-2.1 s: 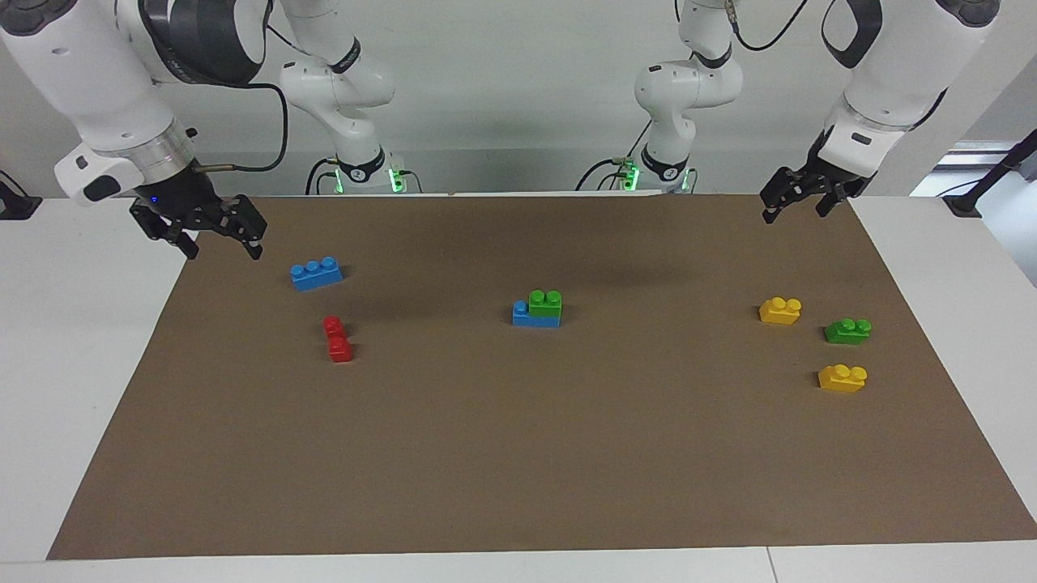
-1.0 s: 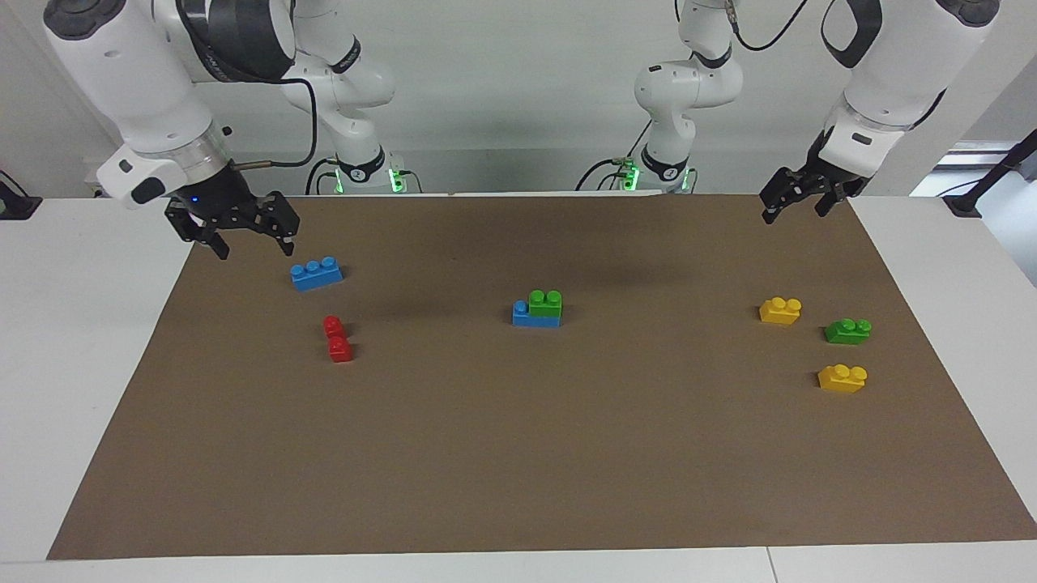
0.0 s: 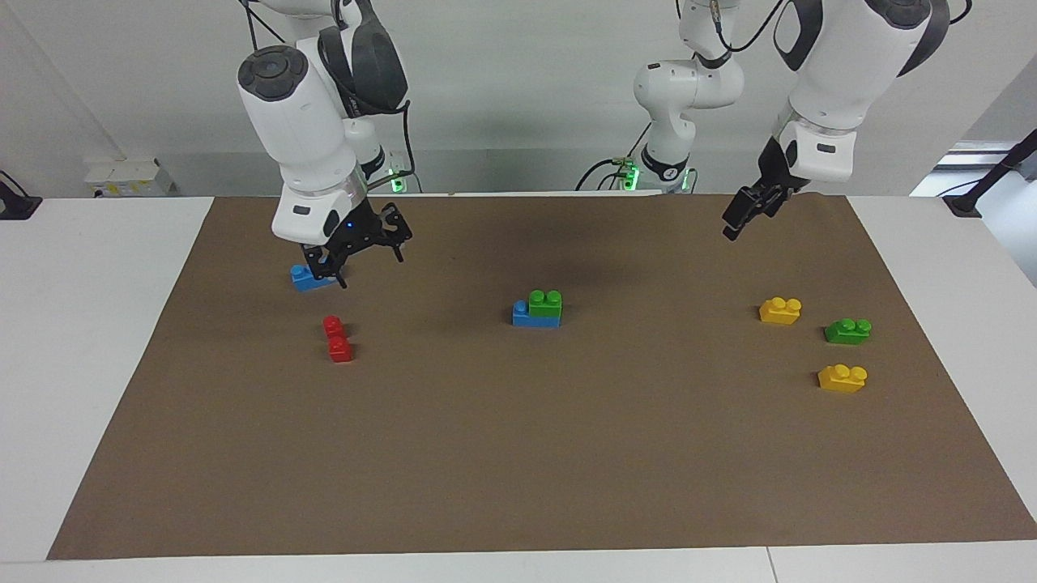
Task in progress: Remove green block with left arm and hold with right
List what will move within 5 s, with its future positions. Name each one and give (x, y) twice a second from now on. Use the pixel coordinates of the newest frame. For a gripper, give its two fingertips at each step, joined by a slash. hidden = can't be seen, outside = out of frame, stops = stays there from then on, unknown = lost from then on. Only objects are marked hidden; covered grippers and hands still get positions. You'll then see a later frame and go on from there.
robot's left gripper: (733, 235)/(767, 214) (715, 231)/(747, 208) (692, 228)/(716, 199) (644, 235)/(649, 201) (615, 253)/(610, 219) (588, 277)/(581, 241) (576, 294)/(566, 258) (574, 309)/(562, 273) (565, 321)/(554, 286) stops
robot's right gripper: (345, 284)/(397, 260) (388, 297)/(424, 262) (412, 322)/(433, 282) (461, 326)/(474, 287) (478, 329)/(487, 292) (494, 330)/(497, 296) (510, 325)/(511, 292) (516, 326)/(517, 294) (518, 328)/(519, 296) (517, 331)/(519, 299) (526, 325)/(527, 301)

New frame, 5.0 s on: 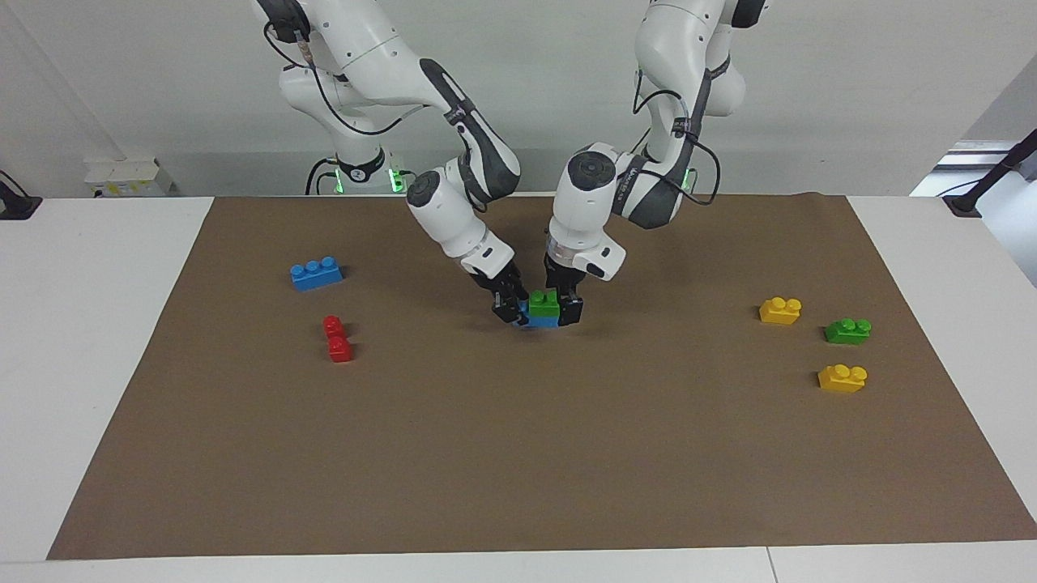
green block: (544, 303) (544, 301) (544, 298) (543, 302) (543, 303) (561, 301) (583, 299) (620, 302) (683, 313) (723, 317) (735, 327)
long blue block: (536, 316) (538, 314) (538, 313) (537, 316) (536, 317) (538, 316) (540, 314) (540, 314) (536, 317) (513, 325) (451, 352)
robot's left gripper: (563, 325)/(551, 290) (563, 326)/(551, 291) (563, 326)/(550, 292) (560, 323)/(551, 298) (557, 318)/(552, 303) (560, 311)/(556, 298) (582, 300)/(577, 286) (637, 317)/(632, 303) (700, 328)/(695, 314) (742, 331)/(739, 317) (753, 341)/(750, 327)
robot's right gripper: (526, 324)/(527, 301) (527, 322)/(528, 305) (528, 320)/(528, 308) (527, 323)/(528, 311) (525, 325)/(526, 314) (529, 323)/(530, 311) (530, 322)/(531, 310) (530, 322)/(531, 310) (527, 325)/(528, 313) (500, 331)/(504, 318) (441, 359)/(451, 345)

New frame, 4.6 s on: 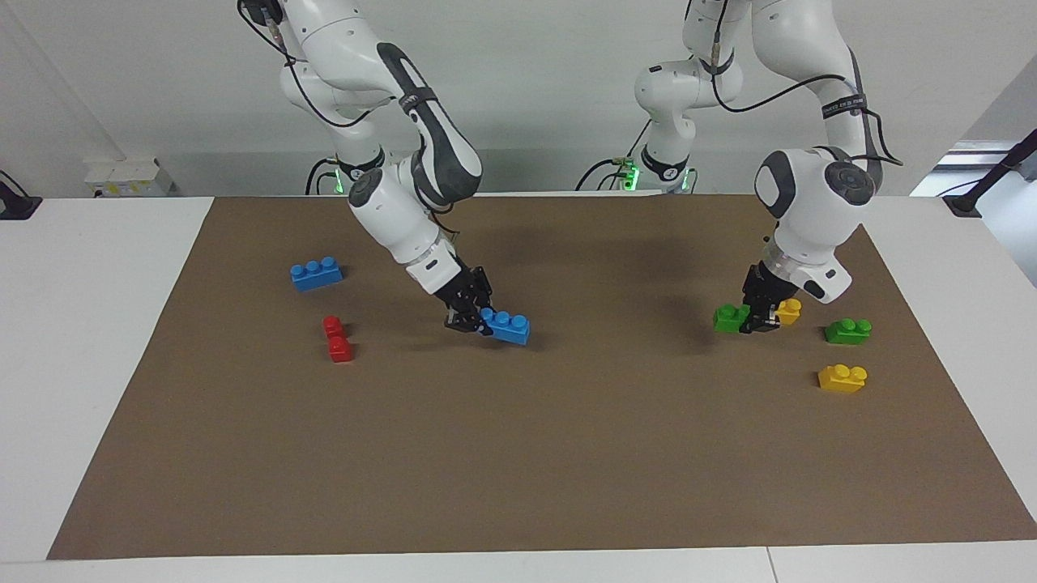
green block: (731, 317) (737, 329) (747, 337) (751, 345) (754, 352) (755, 355) stops
long blue block: (506, 327) (435, 360) (355, 377) (306, 384) (269, 391) (270, 400) (276, 401) stops
robot's left gripper: (747, 332)/(744, 318) (752, 344)/(750, 330) (759, 351)/(758, 338) (766, 361)/(765, 348) (769, 368)/(768, 355) (771, 373)/(771, 360) (772, 373)/(771, 360) (774, 374)/(773, 354) (780, 371)/(779, 336) (786, 354)/(786, 319) (785, 331)/(792, 296)
robot's right gripper: (490, 335)/(496, 321) (420, 366)/(431, 353) (339, 379)/(353, 365) (262, 383)/(281, 373) (261, 381)/(279, 375) (261, 391)/(280, 387) (270, 392)/(289, 388) (272, 392)/(290, 388) (264, 388)/(307, 380) (257, 388)/(306, 377) (253, 361)/(303, 349)

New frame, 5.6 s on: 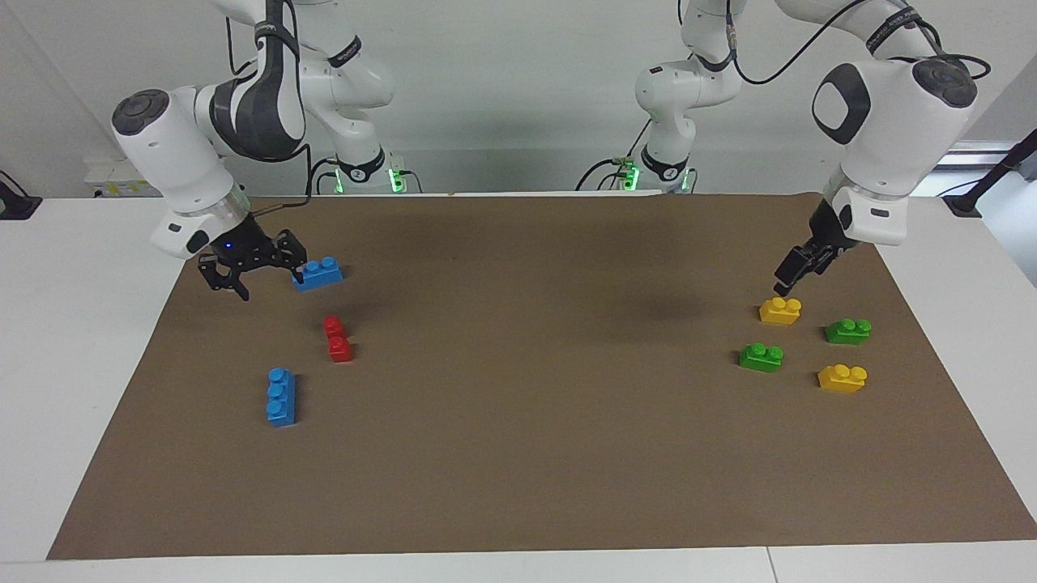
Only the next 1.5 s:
robot's left gripper: (784, 292)/(817, 271) (782, 256)/(828, 246) (778, 233)/(827, 225) (782, 219)/(833, 212)
robot's right gripper: (249, 297)/(300, 282) (229, 260)/(285, 249) (217, 267)/(274, 263) (197, 252)/(256, 249)

